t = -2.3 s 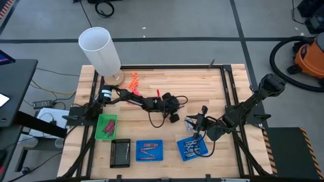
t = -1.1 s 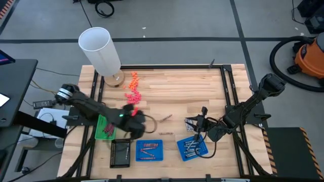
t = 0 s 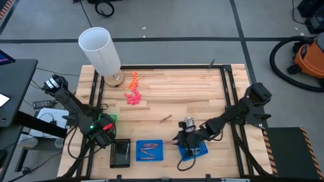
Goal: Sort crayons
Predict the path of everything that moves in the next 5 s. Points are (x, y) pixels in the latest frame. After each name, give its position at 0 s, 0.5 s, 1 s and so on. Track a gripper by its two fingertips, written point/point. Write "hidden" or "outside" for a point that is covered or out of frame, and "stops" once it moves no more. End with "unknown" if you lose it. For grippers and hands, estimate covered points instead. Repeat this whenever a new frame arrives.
brown crayon: (170, 143) hidden hidden hidden hidden hidden hidden (152, 145) stops
robot's left gripper: (105, 127)/(105, 128) (105, 125)/(108, 129) (116, 122)/(118, 127) (122, 117)/(124, 121) stops
robot's right gripper: (173, 144)/(173, 140) (169, 144)/(169, 140) (169, 146)/(168, 141) (169, 143)/(168, 138) (169, 139)/(169, 137) (168, 133)/(168, 132) (159, 135)/(159, 134) (154, 149)/(153, 148) (155, 150)/(155, 148) (155, 145)/(154, 143) (159, 131)/(158, 129)

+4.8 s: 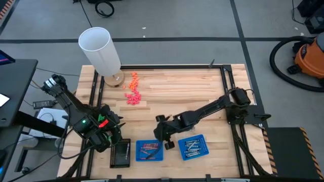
brown crayon: (166, 118) hidden hidden hidden hidden (156, 125) (154, 125) (154, 125) (154, 125) (154, 125) hidden
robot's left gripper: (123, 118)/(125, 123) (123, 118)/(125, 123) (123, 117)/(125, 122) (123, 117)/(126, 122) (130, 120)/(132, 125) (142, 121)/(144, 128) (152, 123)/(153, 130) (153, 124)/(153, 128) (154, 124)/(154, 125) (153, 124)/(154, 125) (140, 133)/(140, 134)
robot's right gripper: (156, 136)/(156, 135) (163, 125)/(162, 121) (166, 121)/(165, 117) (168, 120)/(167, 119) (166, 119)/(166, 118) (157, 126)/(157, 125) (155, 126)/(155, 125) (156, 126)/(156, 125) (156, 126)/(156, 125) (157, 127)/(156, 124) (158, 124)/(158, 120)

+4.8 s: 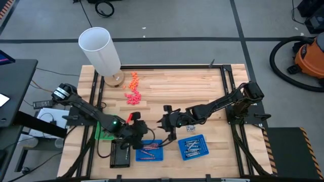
brown crayon: hidden hidden hidden (120, 145) hidden (150, 151) stops
robot's left gripper: (147, 129)/(148, 130) (131, 140)/(131, 141) (116, 149)/(117, 150) (115, 146)/(115, 147) (136, 140)/(137, 141) (148, 145)/(149, 146) (148, 146)/(148, 148) (147, 141)/(147, 147) (150, 122)/(150, 127) (158, 121)/(158, 127) (164, 125)/(163, 130)
robot's right gripper: (158, 127)/(157, 123) (159, 122)/(158, 117) (156, 113)/(156, 109) (157, 115)/(157, 111) (156, 116)/(156, 112) (163, 113)/(163, 109) (169, 119)/(169, 115) (173, 123)/(173, 118) (181, 125)/(182, 121) (192, 123)/(194, 119) (194, 123)/(196, 119)

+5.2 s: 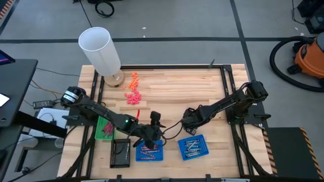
gray crayon: hidden hidden hidden (193, 124) (193, 124) (192, 122) (183, 121) (179, 126) stops
robot's left gripper: (166, 126)/(165, 132) (163, 123)/(163, 128) (162, 123)/(162, 128) (162, 122)/(161, 128) (162, 122)/(161, 128) (162, 122)/(161, 128) (171, 129)/(170, 135) (179, 130)/(179, 136) (182, 122)/(182, 128) (183, 123)/(183, 129) (184, 125)/(184, 127)
robot's right gripper: (193, 123)/(195, 119) (194, 123)/(195, 119) (200, 119)/(202, 116) (205, 121)/(208, 118) (205, 120)/(206, 119) (201, 117)/(201, 116) (183, 120)/(183, 119) (178, 126)/(178, 125) stops

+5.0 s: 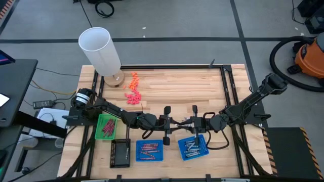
gray crayon: (179, 126) hidden hidden hidden hidden hidden hidden hidden (123, 154) stops
robot's left gripper: (184, 125)/(184, 127) (180, 125)/(180, 126) (148, 135)/(148, 136) (125, 153)/(126, 154) (119, 158)/(120, 158) (118, 158)/(120, 160) (132, 140)/(134, 144) (143, 119)/(144, 122) (150, 111)/(151, 114) stops
robot's right gripper: (178, 126)/(178, 125) (179, 125)/(179, 121) (178, 119)/(178, 115) (175, 109)/(176, 105) (172, 106)/(172, 102) (172, 108)/(172, 104) (172, 117)/(172, 113) (181, 123)/(181, 119) (192, 120)/(194, 116) (194, 121)/(196, 118) (194, 122)/(196, 120)

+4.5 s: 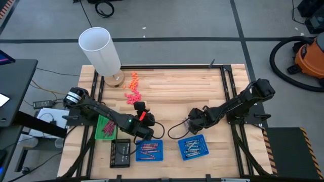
gray crayon: hidden hidden hidden (181, 119) (176, 121) (171, 123) (168, 124) hidden hidden hidden hidden
robot's left gripper: (149, 109)/(150, 113) (149, 109)/(150, 113) (150, 112)/(151, 116) (161, 122)/(161, 125) (170, 122)/(171, 126) (173, 122)/(173, 126) (174, 120)/(175, 125) (174, 122)/(174, 123) (167, 126)/(167, 127) (144, 138)/(144, 139) (126, 155)/(126, 155)
robot's right gripper: (194, 121)/(196, 118) (194, 122)/(196, 120) (195, 118)/(195, 118) (180, 118)/(180, 117) (170, 124)/(170, 123) (169, 124)/(169, 123) (169, 124)/(169, 123) (169, 124)/(169, 122) (172, 123)/(172, 121) (174, 117)/(175, 114) (169, 110)/(170, 107)

